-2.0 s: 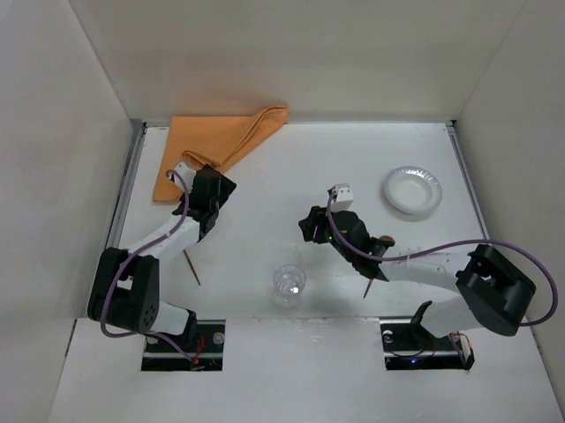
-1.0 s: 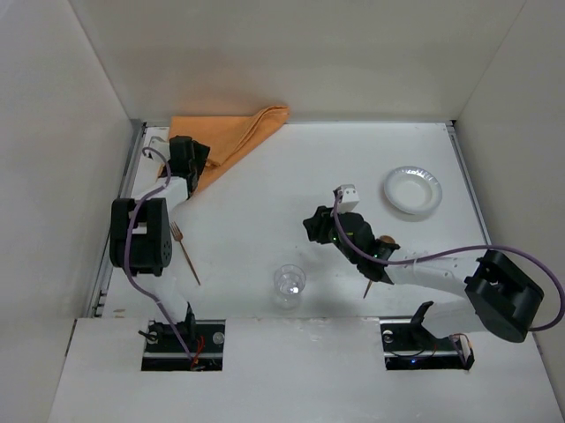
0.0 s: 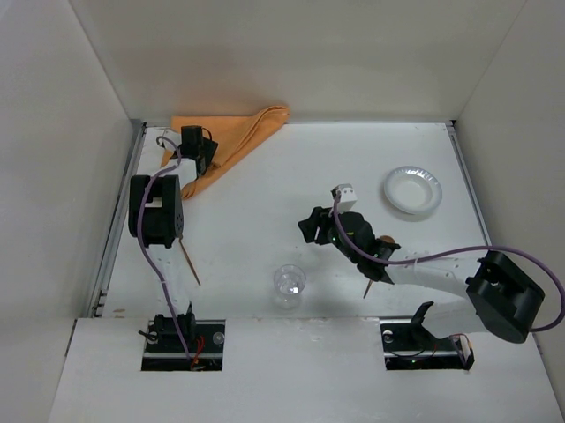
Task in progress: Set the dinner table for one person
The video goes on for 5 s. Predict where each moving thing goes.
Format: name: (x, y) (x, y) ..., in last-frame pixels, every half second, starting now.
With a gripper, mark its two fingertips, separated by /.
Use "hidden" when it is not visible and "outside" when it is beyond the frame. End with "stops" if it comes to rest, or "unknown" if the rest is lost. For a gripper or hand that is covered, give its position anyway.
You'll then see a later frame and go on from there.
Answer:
orange cloth placemat: (216, 146) (217, 146) (224, 150) (265, 165) (286, 176) (289, 180) (288, 180) (284, 183) (286, 201) (289, 210) (289, 212)
left gripper: (207, 160)/(214, 164) (213, 160)/(218, 163) (248, 161)/(250, 165) (306, 182)/(308, 186) (285, 195)/(288, 201) (222, 199)/(228, 206) (216, 205)/(220, 212) (215, 218)/(218, 222) (214, 235)/(217, 239) (214, 247)/(218, 252) (214, 232)/(222, 241)
right gripper: (305, 241)/(298, 223) (304, 242)/(297, 224) (315, 232)/(308, 213) (336, 221)/(331, 200) (341, 221)/(339, 202) (337, 224)/(338, 210) (340, 226)/(342, 217) (343, 226)/(342, 221) (352, 239)/(350, 234) (358, 244)/(355, 237) (360, 240)/(357, 228)

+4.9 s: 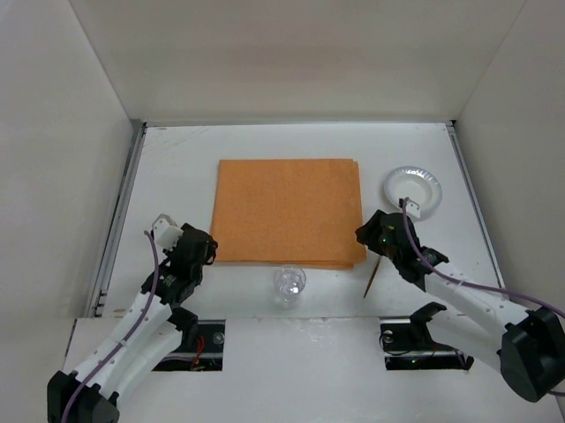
white plate: (412, 190) (412, 190) (412, 190) (412, 190) (412, 190) (412, 190) (409, 187) (369, 179) (306, 196) (289, 206) (284, 208)
left gripper: (210, 238)/(217, 246) (226, 214)/(236, 226) (229, 208)/(238, 224) (232, 207)/(238, 222) (233, 206)/(238, 221) (233, 205)/(237, 220) (233, 204)/(238, 219) (231, 204)/(237, 219) (227, 207)/(233, 221) stops
right gripper: (359, 242)/(356, 231) (363, 230)/(360, 217) (393, 216)/(389, 205) (418, 217)/(413, 205) (419, 215)/(415, 206) (419, 211)/(417, 204) (417, 208)/(415, 202) (383, 197)/(379, 192) (324, 206)/(321, 202) (307, 213)/(304, 209) (303, 214)/(300, 211)

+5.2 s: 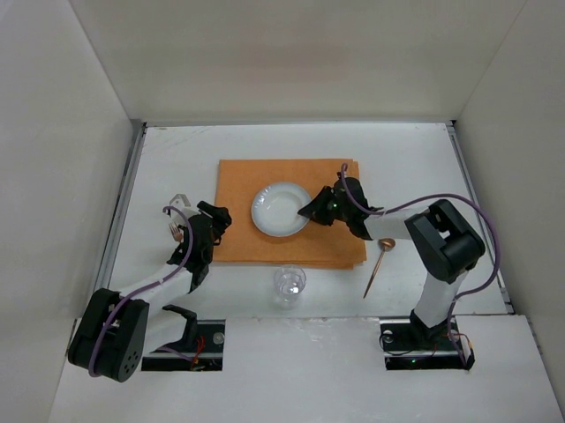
clear drinking glass: (290, 282) (290, 282) (290, 282) (290, 282) (287, 279) (305, 233) (329, 176) (334, 167) (335, 172) stops
right gripper: (301, 215)/(298, 211) (315, 224)/(300, 212) (325, 243)/(315, 231) (310, 276)/(300, 266) (304, 277)/(296, 270) (321, 233)/(316, 227) (345, 179)/(342, 173) (349, 171)/(344, 166) (352, 178)/(343, 173) (368, 230)/(367, 221) (373, 260)/(384, 261)

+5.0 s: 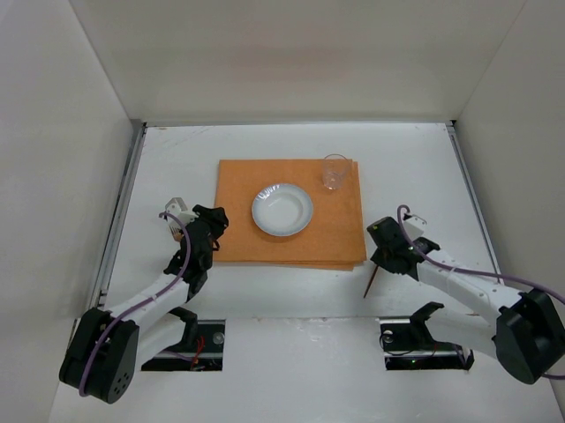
copper spoon: (379, 264) (379, 263) (372, 249) (353, 230) (337, 226) stops
left gripper: (222, 208)/(229, 223) (221, 207)/(228, 222) (221, 208)/(227, 222) (222, 208)/(228, 222) (222, 208)/(229, 223) (223, 208)/(229, 223) (222, 211)/(229, 226) (204, 222)/(213, 233) (188, 248)/(202, 245) (184, 254)/(195, 250) (188, 254)/(192, 252)
right gripper: (373, 261)/(384, 263) (375, 261)/(383, 263) (368, 249)/(374, 251) (350, 232)/(356, 233) (335, 227)/(341, 228) (334, 223)/(339, 221) (343, 215)/(339, 202) (347, 227)/(341, 207) (340, 232)/(333, 214) (336, 236)/(328, 219) (335, 237)/(327, 219)

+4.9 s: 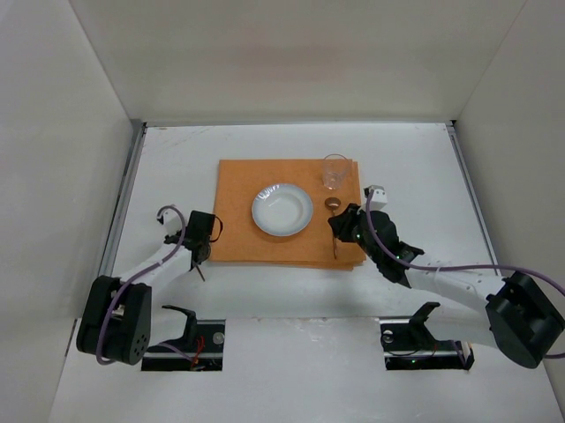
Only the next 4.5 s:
copper fork: (188, 251) (190, 242) (213, 222) (233, 219) (237, 219) stops
left gripper: (188, 254)/(192, 252) (190, 244)/(194, 243) (212, 226)/(216, 225) (231, 223)/(235, 223) (235, 224)/(240, 224) (233, 223)/(241, 223) (225, 215)/(236, 219) (208, 207)/(218, 218) (192, 219)/(203, 228) (185, 227)/(195, 235)
right gripper: (335, 237)/(328, 219) (334, 237)/(326, 219) (334, 234)/(327, 216) (334, 233)/(329, 215) (333, 234)/(328, 216) (332, 235)/(328, 217) (333, 235)/(329, 217) (346, 231)/(341, 212) (363, 226)/(361, 206) (366, 226)/(366, 207)

